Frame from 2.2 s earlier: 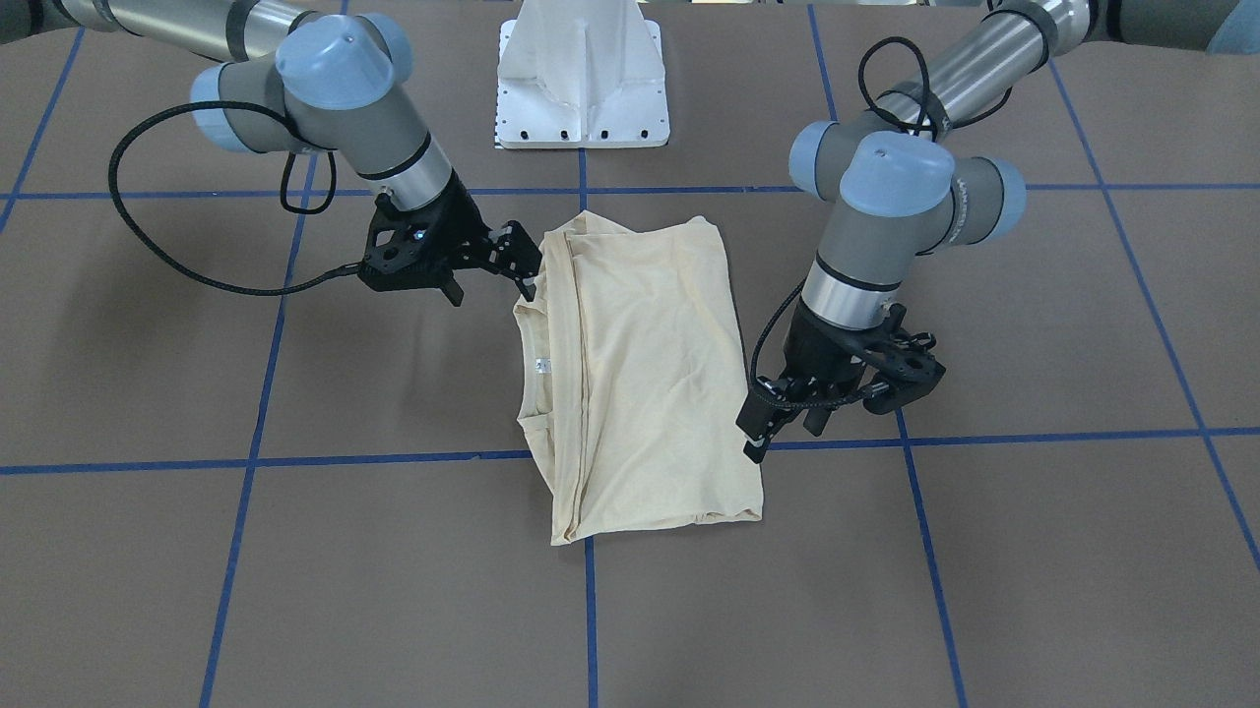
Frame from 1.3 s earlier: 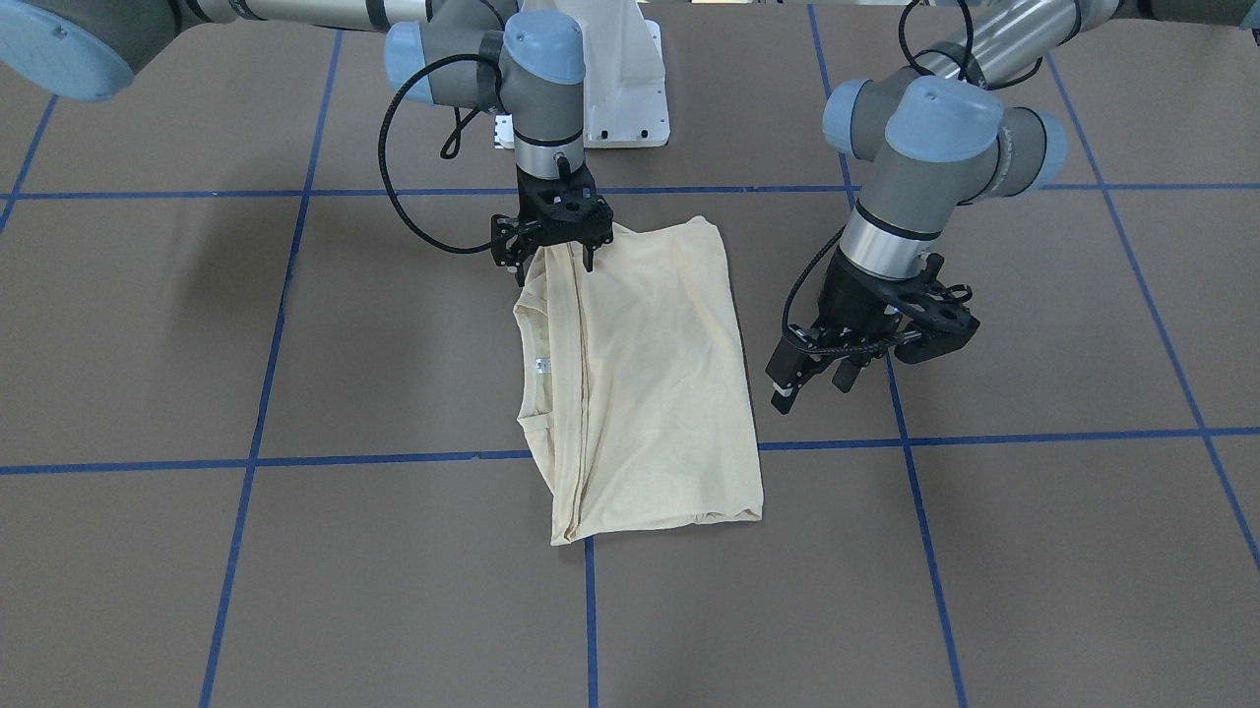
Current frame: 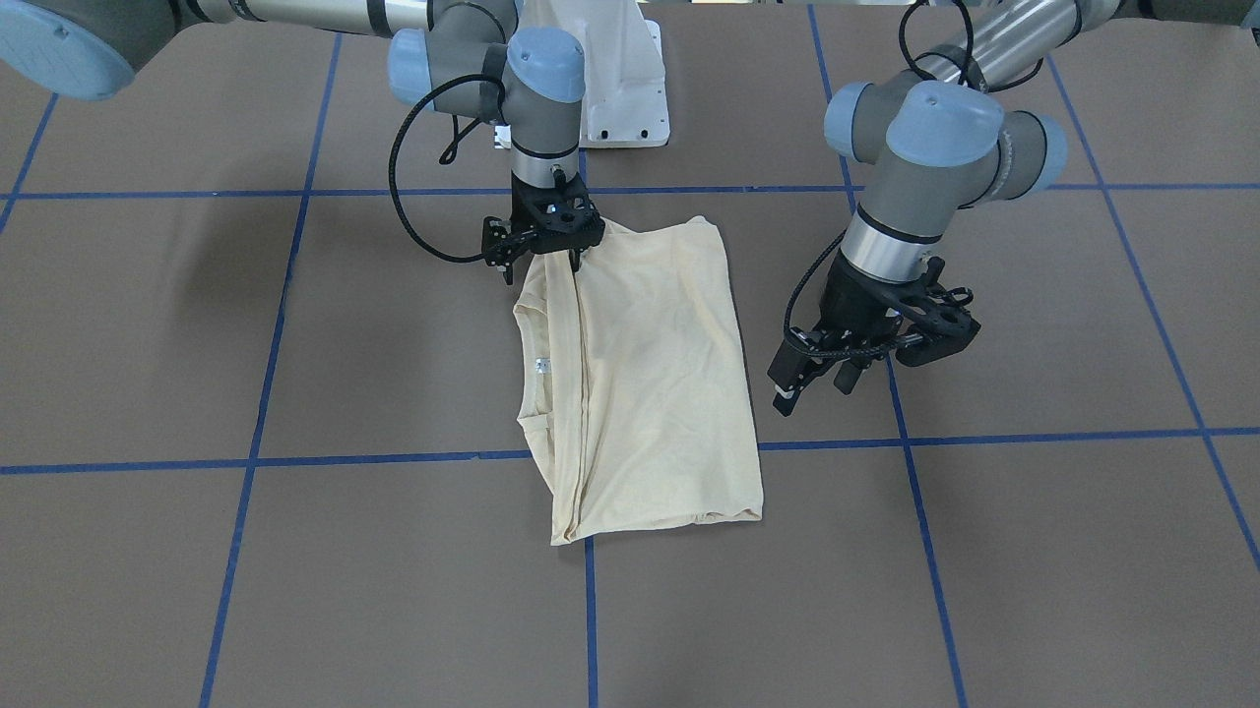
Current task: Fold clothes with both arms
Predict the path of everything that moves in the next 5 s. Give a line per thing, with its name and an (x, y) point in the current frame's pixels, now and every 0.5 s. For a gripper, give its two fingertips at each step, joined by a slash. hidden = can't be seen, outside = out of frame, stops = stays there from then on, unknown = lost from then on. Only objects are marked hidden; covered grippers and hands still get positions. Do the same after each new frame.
robot's right gripper: (572, 271)/(512, 283) (556, 271)/(495, 282) (513, 262)/(449, 272) (521, 247)/(454, 259) (572, 301)/(507, 317) (583, 338)/(539, 350) (581, 350)/(545, 359) (578, 355)/(543, 364) (584, 356)/(549, 365) (575, 362)/(541, 370) (554, 375)/(520, 383)

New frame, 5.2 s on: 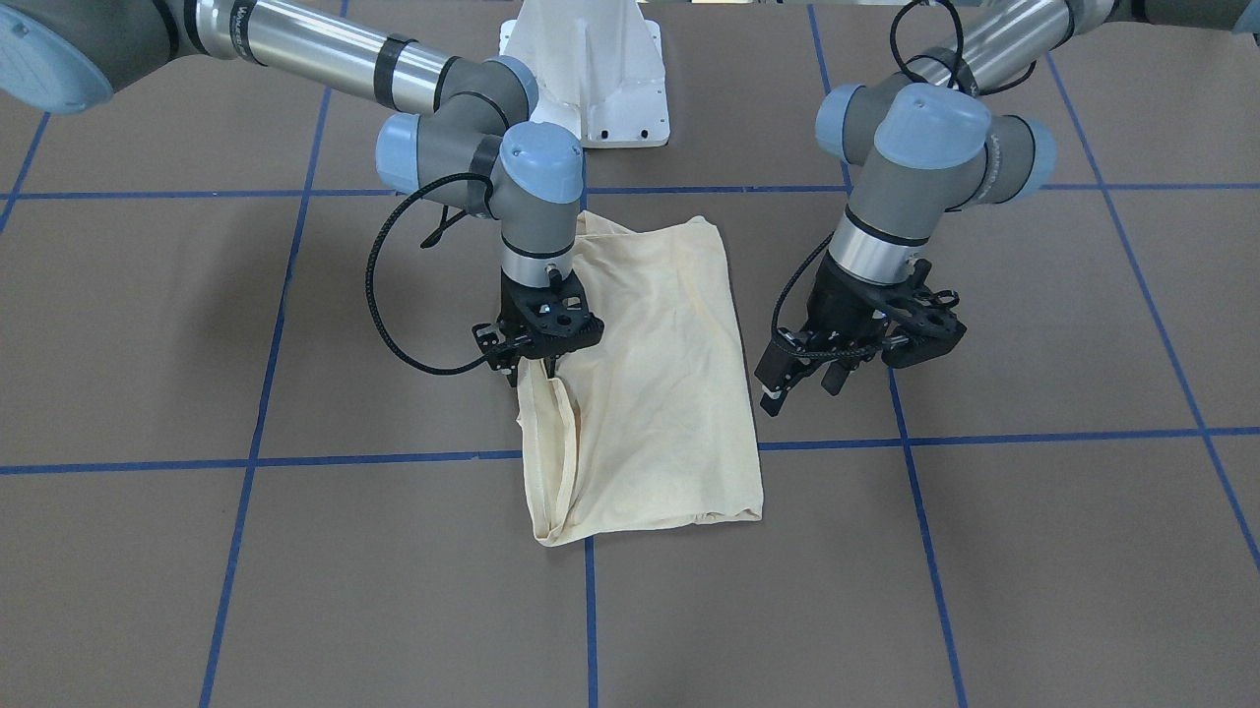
robot's left gripper: (826, 394)/(769, 413) (825, 394)/(768, 412) (825, 394)/(768, 412) (825, 394)/(768, 412) (826, 394)/(770, 412) (826, 395)/(770, 413) (827, 395)/(771, 413) (827, 395)/(771, 413) (826, 396)/(769, 413) (826, 396)/(770, 414) (795, 381)/(741, 394)
robot's right gripper: (549, 376)/(515, 385) (540, 378)/(508, 386) (519, 372)/(490, 380) (516, 376)/(485, 385) (562, 409)/(532, 420) (564, 427)/(540, 436) (558, 426)/(543, 431) (543, 429)/(543, 429) (507, 437)/(507, 437) (513, 423)/(493, 429) (541, 377)/(477, 390)

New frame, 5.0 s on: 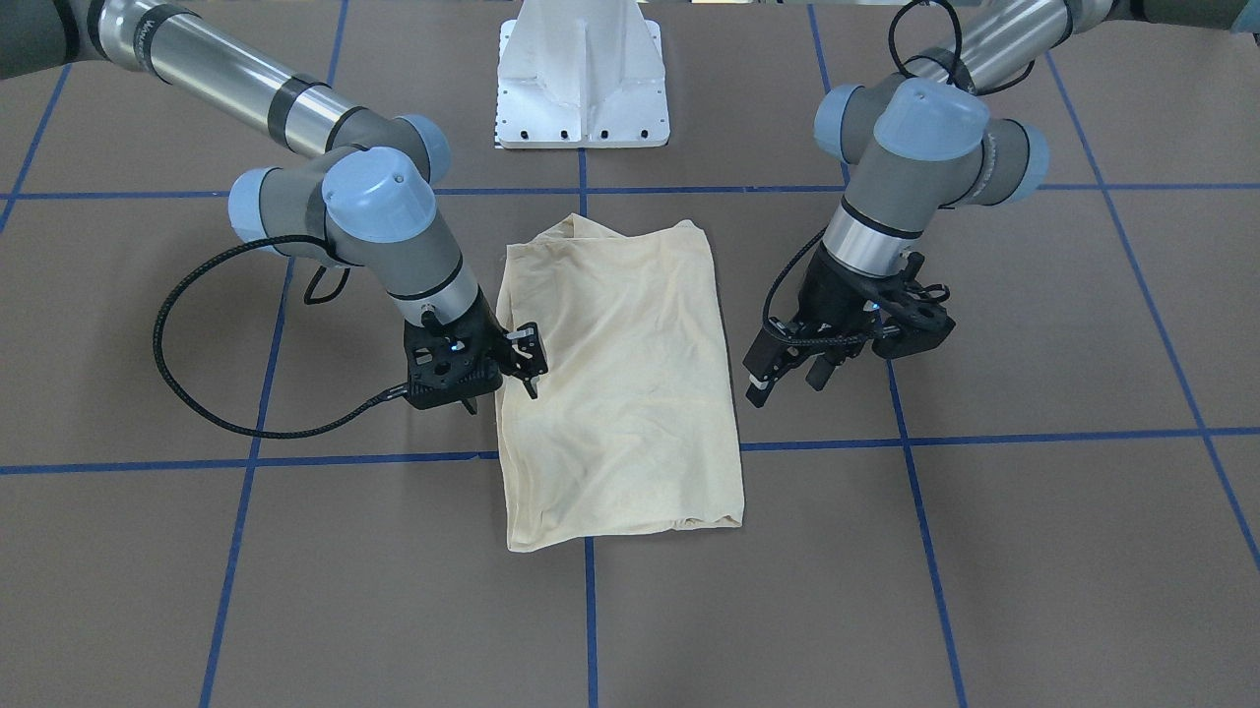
robot's left gripper: (793, 380)/(739, 393) (743, 302)/(700, 304) (713, 252)/(672, 257) (710, 242)/(668, 250) (707, 239)/(666, 248) (707, 242)/(666, 252) (701, 246)/(668, 254) (682, 249)/(679, 250) stops
robot's right gripper: (541, 375)/(477, 389) (546, 335)/(490, 342) (546, 315)/(493, 318) (544, 315)/(491, 317) (542, 315)/(489, 317) (542, 315)/(489, 317) (542, 314)/(489, 316) (542, 310)/(490, 311) (568, 273)/(516, 266) (580, 251)/(526, 237) (584, 257)/(529, 238)

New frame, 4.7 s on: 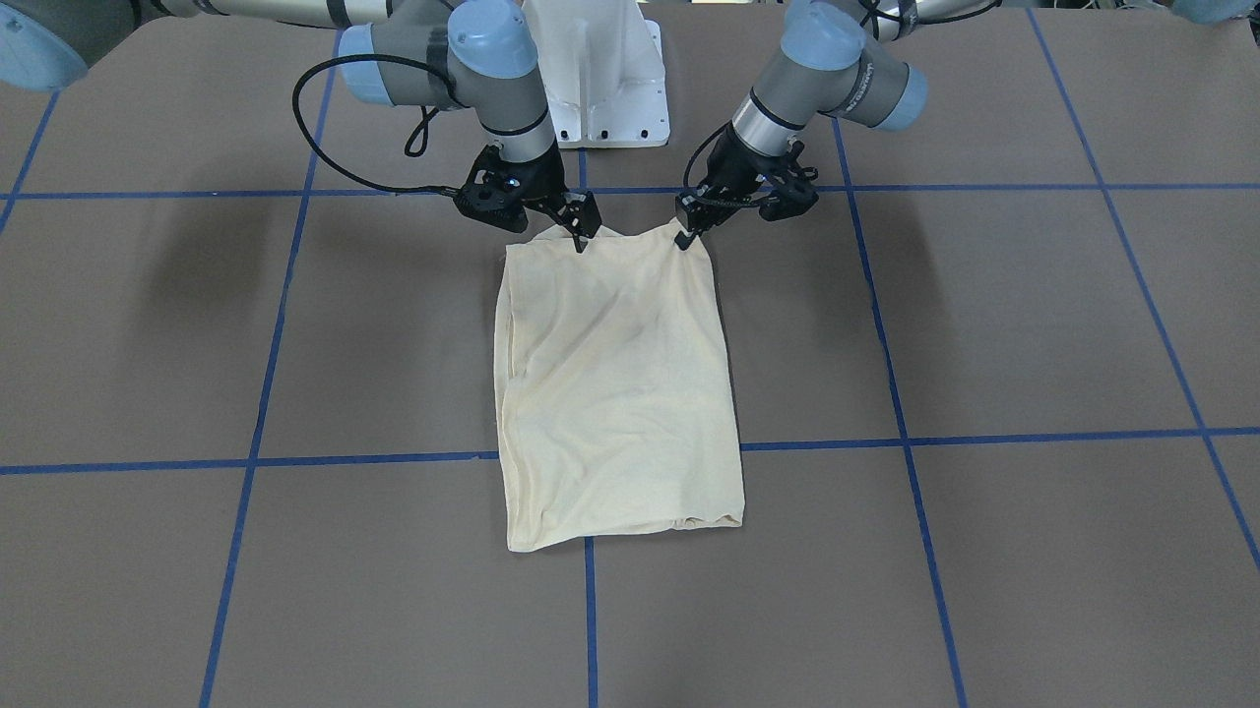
cream shirt: (616, 384) (616, 384) (616, 384) (616, 384) (616, 384) (616, 384) (616, 385) (613, 367) (606, 335) (603, 317) (605, 324)
robot's left gripper: (680, 247)/(678, 248) (680, 247)/(678, 248) (681, 248)/(679, 249) (682, 249)/(680, 249) (684, 251)/(682, 251) (684, 250)/(681, 251) (683, 250)/(681, 251) (679, 245)/(676, 246) (648, 197)/(646, 198) (635, 157)/(632, 157) (659, 191)/(656, 191)
robot's right gripper: (582, 250)/(527, 232) (586, 262)/(531, 242) (583, 266)/(529, 245) (581, 265)/(527, 244) (572, 263)/(537, 249) (568, 256)/(548, 248) (558, 252)/(554, 250) (549, 241)/(545, 239) (541, 198)/(537, 197) (543, 183)/(539, 182) (539, 212)/(535, 211)

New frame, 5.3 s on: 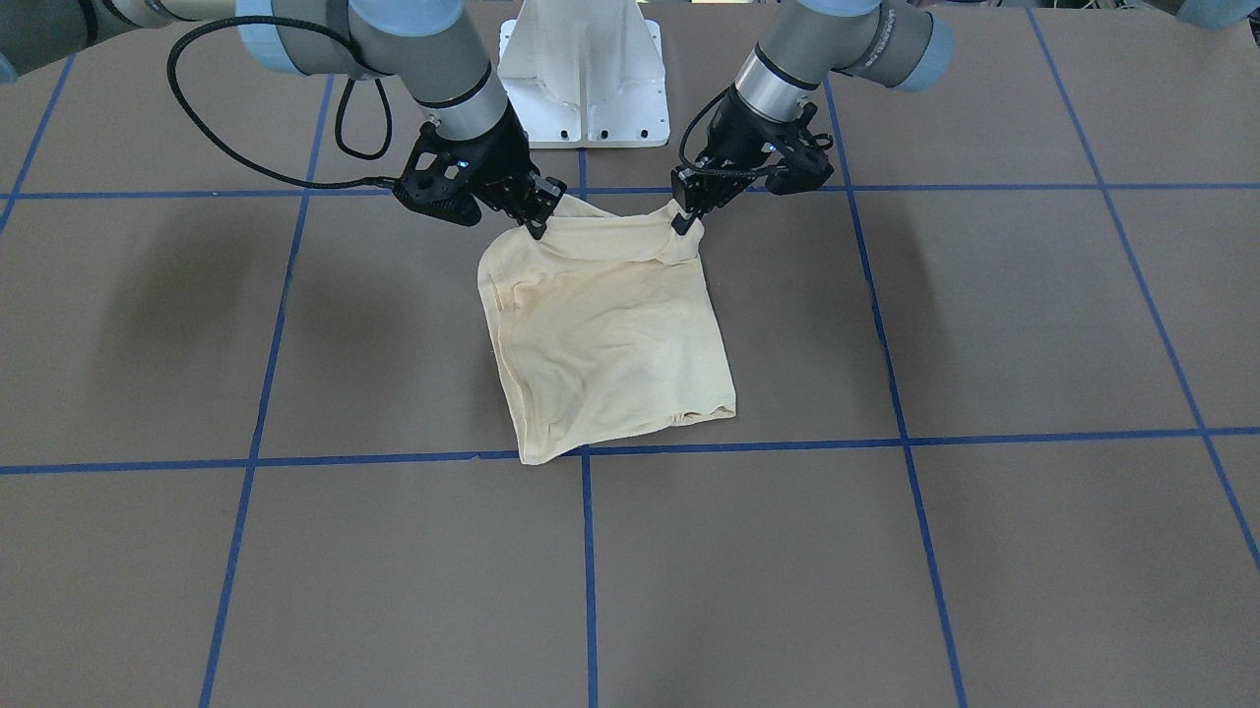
cream shirt: (606, 328) (612, 352) (616, 369) stops
robot's left gripper: (674, 223)/(671, 223) (707, 279)/(705, 280) (703, 337)/(700, 338) (715, 357)/(712, 358) (719, 370)/(716, 371) (709, 368)/(707, 369) (724, 362)/(696, 374) (765, 367)/(717, 388) (837, 357)/(784, 370) (1013, 386)/(941, 389) (1161, 409)/(1080, 409)
robot's right gripper: (541, 234)/(537, 233) (557, 307)/(553, 305) (571, 371)/(566, 369) (569, 399)/(564, 397) (563, 412)/(558, 410) (581, 406)/(577, 404) (592, 412)/(556, 398) (611, 405)/(545, 382) (572, 387)/(495, 374) (381, 399)/(290, 398) (251, 383)/(155, 381)

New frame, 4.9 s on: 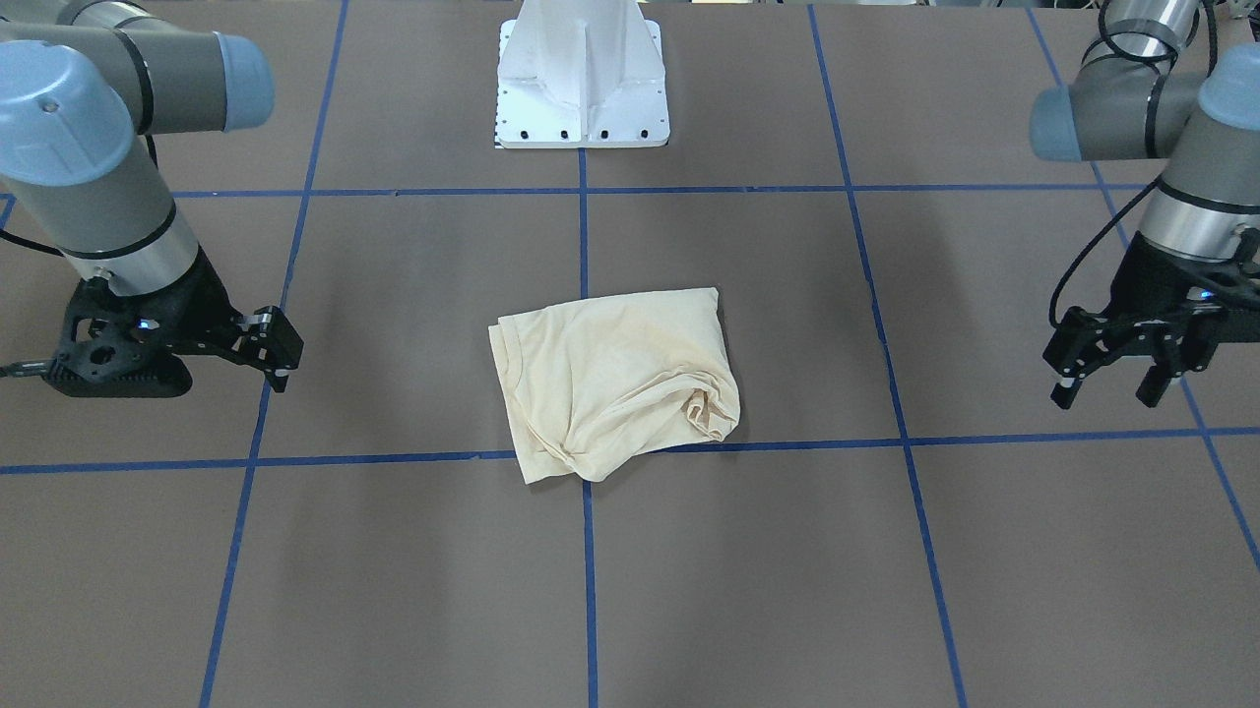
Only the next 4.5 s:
robot's left gripper: (1130, 404)/(1051, 405) (1203, 419)/(1122, 420) (1252, 410)/(1164, 404) outside outside outside outside outside outside outside
robot's right gripper: (274, 385)/(179, 385) (174, 395)/(75, 388) (46, 399)/outside outside outside outside outside outside outside outside

